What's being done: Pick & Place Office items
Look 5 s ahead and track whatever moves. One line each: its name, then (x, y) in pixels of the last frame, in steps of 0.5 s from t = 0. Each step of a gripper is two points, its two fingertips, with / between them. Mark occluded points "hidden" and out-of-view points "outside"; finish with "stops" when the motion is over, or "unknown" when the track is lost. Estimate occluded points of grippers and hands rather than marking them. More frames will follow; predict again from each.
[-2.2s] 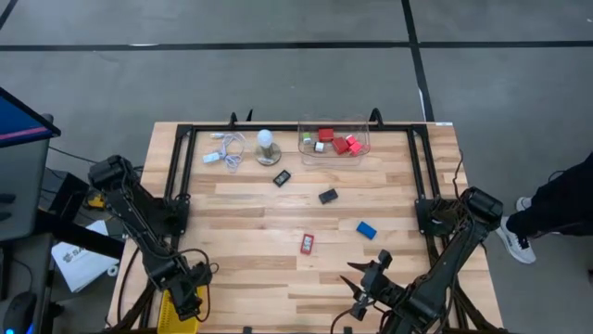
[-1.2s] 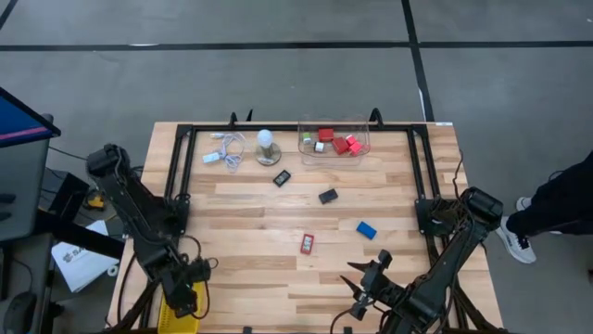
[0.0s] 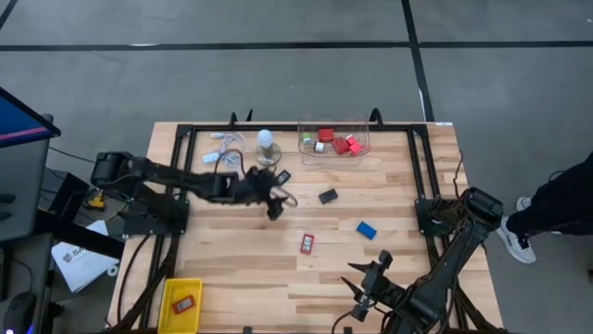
black eraser: (282, 178) (282, 178) (282, 178) (282, 178) (282, 178) (282, 178) (282, 179) (279, 200) (274, 229) hidden hidden
robot's left gripper: (278, 185)/(287, 198) (276, 175)/(285, 187) (279, 175)/(288, 187) (276, 174)/(286, 186) (274, 174)/(283, 185) (275, 178)/(283, 187) (277, 181)/(283, 186) (277, 193)/(282, 200) (249, 251)/(250, 260) (196, 290)/(198, 300) (165, 299)/(170, 308)

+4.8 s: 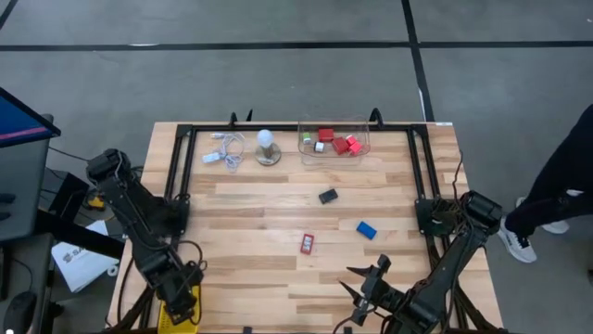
robot's left gripper: (171, 301)/(175, 310) (162, 303)/(167, 312) (162, 301)/(170, 313) (199, 309)/(201, 323) (266, 266)/(265, 281) (294, 236)/(299, 249) (301, 239)/(306, 251) (307, 244)/(311, 256) (314, 247)/(315, 263) (317, 247)/(316, 262) (319, 244)/(318, 259)

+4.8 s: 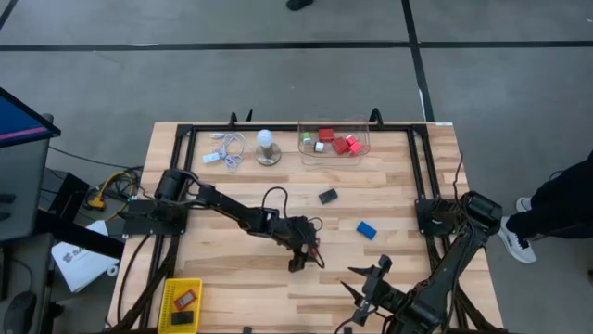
red eraser: (313, 248) (312, 246) (307, 242) (296, 236) (291, 239) (286, 241) (286, 235) (283, 240) (259, 263) (218, 283) (191, 293)
robot's left gripper: (316, 247)/(315, 261) (318, 239)/(319, 254) (314, 233)/(315, 247) (290, 229)/(292, 243) (281, 236)/(278, 254) (286, 225)/(281, 242) (291, 230)/(286, 246) (290, 236)/(288, 244) (272, 263)/(268, 272) (227, 282)/(225, 293) (195, 289)/(196, 299)

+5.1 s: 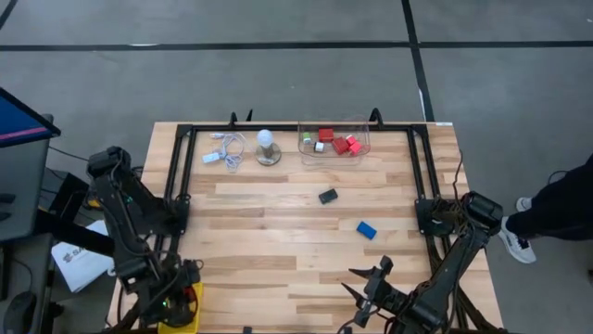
robot's left gripper: (192, 290)/(194, 299) (182, 286)/(186, 296) (184, 287)/(188, 301) (207, 286)/(206, 299) (215, 302)/(215, 305) (205, 313)/(205, 313) (199, 318)/(199, 318) (232, 324)/(232, 325) (263, 249)/(256, 263) (254, 256)/(241, 276) (249, 256)/(237, 276)
robot's right gripper: (342, 282)/(348, 270) (341, 279)/(348, 267) (342, 279)/(348, 267) (342, 279)/(348, 266) (341, 277)/(347, 265) (341, 277)/(347, 265) (341, 277)/(347, 265) (341, 268)/(348, 256) (353, 217)/(363, 210) (343, 208)/(353, 200) (367, 219)/(375, 212)

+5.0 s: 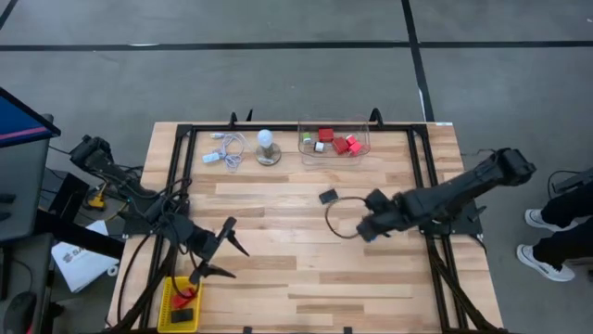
blue eraser: hidden hidden (366, 230) (355, 240) (334, 260) (317, 281) (302, 295) (295, 289) (294, 289) (293, 289) (274, 293)
robot's left gripper: (249, 256)/(237, 276) (249, 254)/(237, 275) (249, 254)/(237, 275) (249, 254)/(237, 274) (261, 243)/(255, 264) (293, 273)/(285, 292) (293, 286)/(284, 303) (292, 289)/(285, 302) (294, 285)/(289, 295) (292, 291)/(290, 295) (290, 290)/(287, 295)
robot's right gripper: (367, 219)/(375, 212) (369, 231)/(376, 223) (364, 237)/(376, 226) (367, 237)/(373, 232) (332, 268)/(333, 261) (322, 286)/(321, 279) (306, 305)/(304, 295) (299, 295)/(296, 286) (298, 295)/(295, 286) (299, 296)/(295, 286) (303, 307)/(296, 291)

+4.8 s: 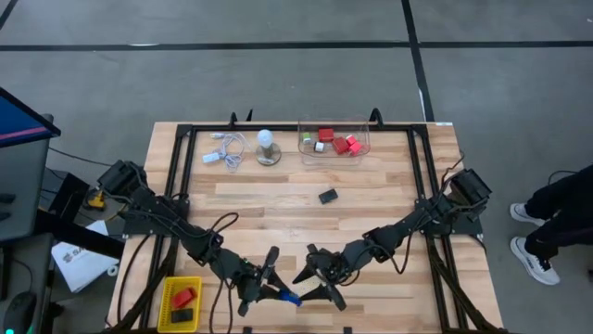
blue eraser: (290, 298) (251, 285) (206, 290) hidden hidden (192, 289) stops
robot's left gripper: (291, 293)/(288, 297) (264, 274)/(262, 279) (208, 290)/(207, 295) (182, 286)/(181, 290) (182, 277)/(183, 287) (186, 285)/(186, 302) (194, 286)/(191, 303) (227, 278)/(220, 298) (256, 249)/(251, 271) (253, 244)/(248, 267) (252, 246)/(247, 268)
robot's right gripper: (300, 300)/(294, 285) (309, 315)/(300, 298) (308, 314)/(300, 296) (307, 313)/(299, 295) (307, 313)/(299, 295) (307, 313)/(299, 296) (307, 313)/(300, 295) (308, 249)/(313, 233) (318, 195)/(328, 186) (331, 185)/(340, 179) (327, 200)/(329, 188)

